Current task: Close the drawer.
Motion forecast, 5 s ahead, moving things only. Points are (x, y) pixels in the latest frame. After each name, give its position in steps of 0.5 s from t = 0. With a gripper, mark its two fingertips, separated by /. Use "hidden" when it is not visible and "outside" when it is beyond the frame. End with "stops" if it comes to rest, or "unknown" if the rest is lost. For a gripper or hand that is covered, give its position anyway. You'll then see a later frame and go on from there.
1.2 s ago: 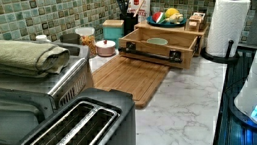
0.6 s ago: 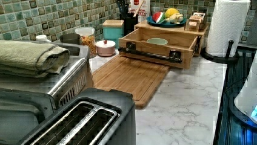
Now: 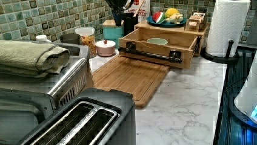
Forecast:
wooden drawer with black handle: (158, 47) (158, 47) (158, 47) (158, 47) (158, 47) (158, 47) (158, 47) (163, 43) (167, 40) (169, 38) (169, 38)
black robot gripper: (118, 26)/(120, 26) (124, 45)/(126, 45) (123, 57)/(126, 56) (126, 62)/(129, 61) (132, 64)/(135, 63) (138, 66)/(141, 66) (144, 68)/(147, 68) (150, 62)/(153, 61) (153, 55)/(155, 55) (156, 50)/(158, 50) (156, 50)/(158, 49)

